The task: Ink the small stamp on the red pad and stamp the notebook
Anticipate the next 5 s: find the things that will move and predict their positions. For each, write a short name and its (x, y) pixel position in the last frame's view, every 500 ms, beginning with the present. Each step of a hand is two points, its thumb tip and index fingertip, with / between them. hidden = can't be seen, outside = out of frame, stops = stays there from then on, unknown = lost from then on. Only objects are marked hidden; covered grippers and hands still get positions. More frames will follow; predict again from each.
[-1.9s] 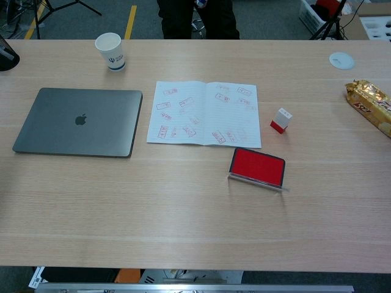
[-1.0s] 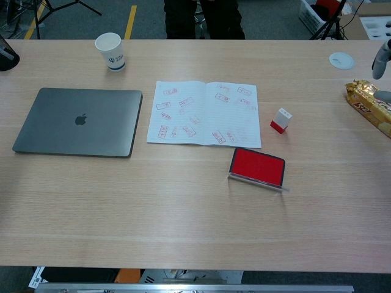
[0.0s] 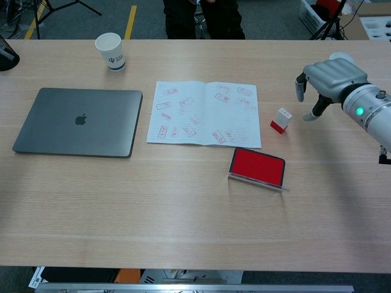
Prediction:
small white and red stamp: (281, 121) (281, 121) (279, 122) (278, 122) (279, 121) (278, 120) (275, 120) (264, 126) (261, 148) (260, 159) (260, 162)
grey five-fingered robot hand: (304, 118)/(301, 101) (297, 124)/(292, 109) (286, 126)/(281, 112) (283, 123)/(279, 113) (283, 122)/(280, 112) (281, 120)/(279, 111) (278, 119)/(275, 111) (269, 125)/(264, 118) (265, 146)/(260, 141) (263, 157)/(258, 152) (263, 161)/(258, 156)

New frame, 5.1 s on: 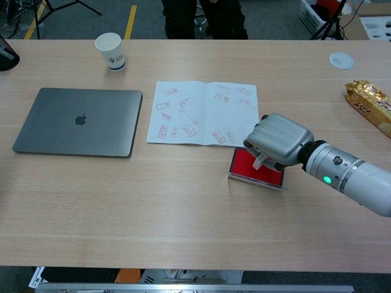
small white and red stamp: (260, 162) (260, 164) (266, 132) (260, 113) (245, 111) (232, 112) (227, 116) (225, 116) (224, 115) (227, 110) (233, 98)
grey five-fingered robot hand: (263, 161)/(258, 156) (263, 162)/(258, 158) (270, 132)/(265, 126) (263, 113)/(259, 107) (247, 111)/(243, 104) (234, 111)/(230, 105) (228, 115)/(225, 109) (225, 115)/(222, 109) (224, 115)/(221, 109) (227, 110)/(224, 104) (235, 98)/(232, 92)

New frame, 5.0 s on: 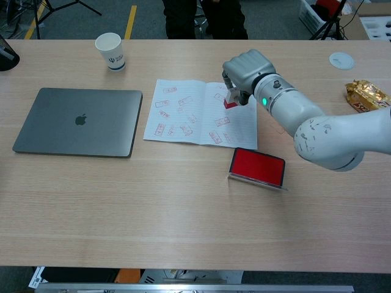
small white and red stamp: (233, 98) (233, 101) (233, 105) (233, 106) (233, 106) (231, 106) (231, 106) (239, 101) (265, 106) (272, 127) (275, 131)
grey five-fingered robot hand: (235, 98)/(232, 92) (235, 101)/(232, 95) (234, 106)/(232, 99) (233, 107)/(231, 100) (233, 107)/(230, 100) (232, 107)/(229, 100) (231, 107)/(229, 101) (240, 103)/(237, 94) (267, 108)/(263, 99) (274, 129)/(270, 122) (278, 132)/(273, 126)

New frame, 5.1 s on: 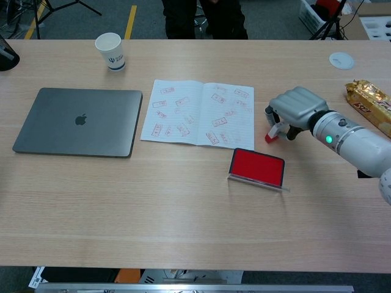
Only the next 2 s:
grey five-fingered robot hand: (279, 133)/(274, 126) (280, 134)/(275, 128) (291, 125)/(284, 114) (307, 107)/(299, 94) outside

